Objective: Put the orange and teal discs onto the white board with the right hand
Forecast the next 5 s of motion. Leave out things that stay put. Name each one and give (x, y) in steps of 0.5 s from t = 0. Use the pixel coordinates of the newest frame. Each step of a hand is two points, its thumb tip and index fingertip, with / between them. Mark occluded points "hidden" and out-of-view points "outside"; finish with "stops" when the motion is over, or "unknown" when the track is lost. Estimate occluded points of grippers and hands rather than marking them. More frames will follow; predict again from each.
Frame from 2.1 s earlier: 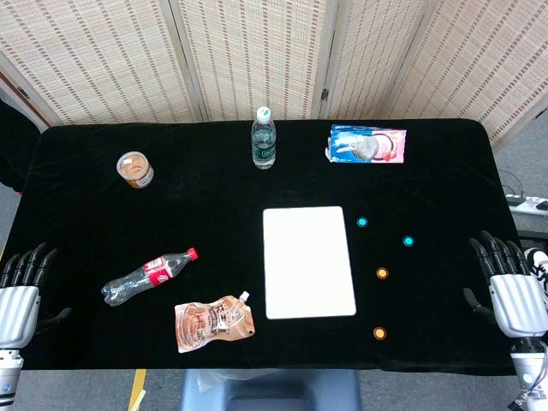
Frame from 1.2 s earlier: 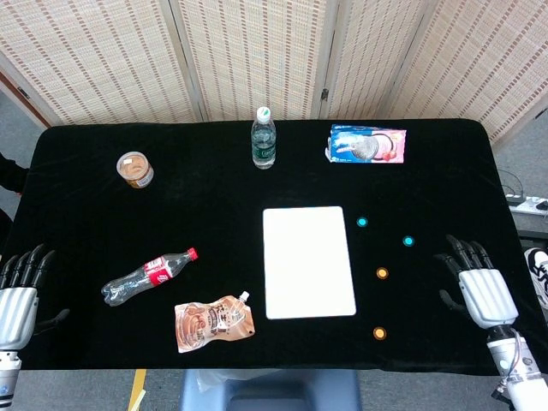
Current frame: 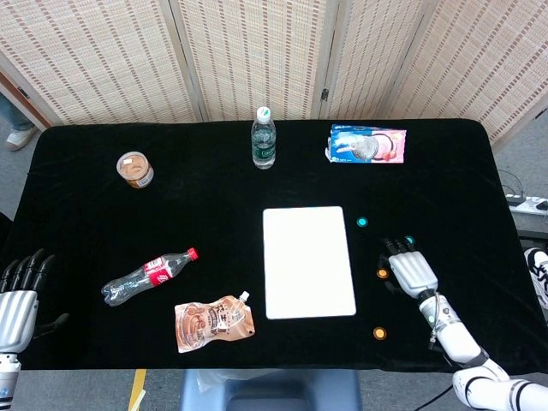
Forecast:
orange disc: (382, 273) (382, 273) (378, 272) (338, 281) (311, 292) (307, 295) stops
orange disc: (379, 333) (379, 333) (379, 333) (379, 333) hidden (379, 333) (379, 333) (379, 333) (379, 333) (379, 333) (356, 308)
left robot hand: (68, 315)/(54, 256) (66, 316)/(53, 257) (65, 317)/(52, 258) (62, 318)/(47, 258) (57, 321)/(41, 261) (61, 319)/(45, 259) (67, 315)/(54, 255) (66, 317)/(53, 257) (63, 320)/(49, 260) stops
right robot hand: (385, 282)/(379, 265) (384, 280)/(380, 266) (381, 279)/(377, 266) (342, 288)/(334, 274) (316, 298)/(302, 282) (344, 304)/(328, 284) (382, 330)/(366, 310) (384, 341)/(371, 322) (384, 340)/(373, 325) (384, 339)/(374, 325) (360, 315)/(350, 302)

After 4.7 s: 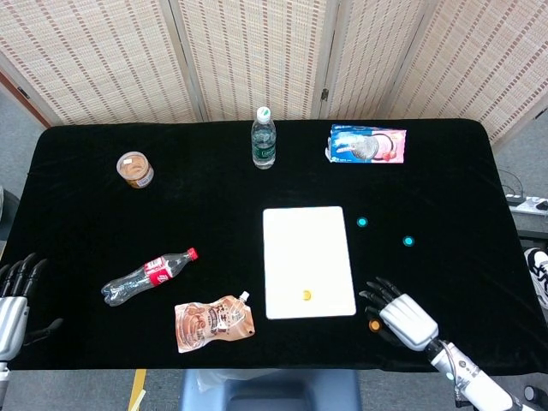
orange disc: (375, 325) (342, 297) (332, 296) (326, 295) stops
teal disc: (362, 222) (362, 222) (362, 222) (362, 222) (362, 222) (362, 222) (362, 222) (362, 222) (361, 222) (356, 222) (326, 241)
right robot hand: (379, 332)/(369, 318) (348, 304)/(337, 291) (337, 303)/(326, 290) (330, 302)/(316, 285) (350, 274)/(337, 252) (367, 246)/(358, 224) (369, 234)/(362, 215) (367, 229)/(362, 214) (364, 229)/(360, 214) (359, 229)/(355, 215) (329, 248)/(323, 234)

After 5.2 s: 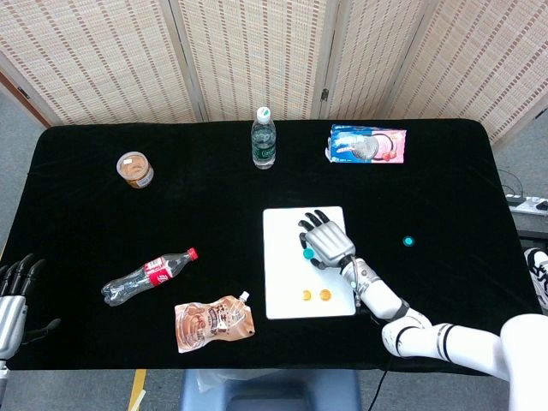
teal disc: (308, 253) (301, 259) stops
teal disc: (408, 241) (408, 241) (408, 241) (408, 241) (408, 241) (408, 241) (408, 241) (407, 241) (355, 250) (320, 259) (317, 259)
right robot hand: (312, 260)/(304, 247) (305, 266)/(296, 253) (308, 262)/(297, 242) (340, 255)/(327, 228) (402, 251)/(397, 229) (410, 249)/(407, 233) (409, 248)/(407, 233) (408, 248)/(406, 234) (358, 257)/(353, 243) (324, 266)/(316, 253) (320, 265)/(313, 253)

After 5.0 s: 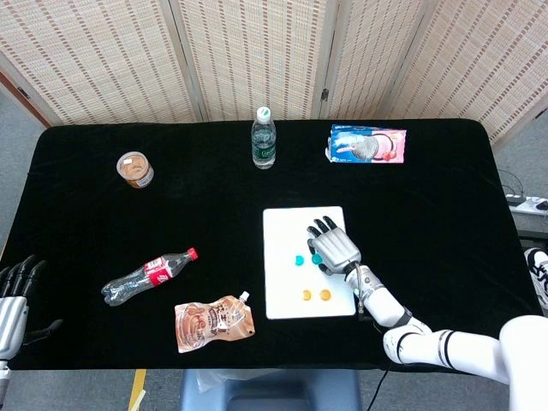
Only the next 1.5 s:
left robot hand: (62, 321)/(46, 261) (62, 320)/(46, 260) (67, 315)/(51, 256) (73, 311)/(57, 251)
right robot hand: (320, 265)/(313, 253) (327, 260)/(314, 238) (374, 249)/(364, 216) (432, 271)/(434, 222)

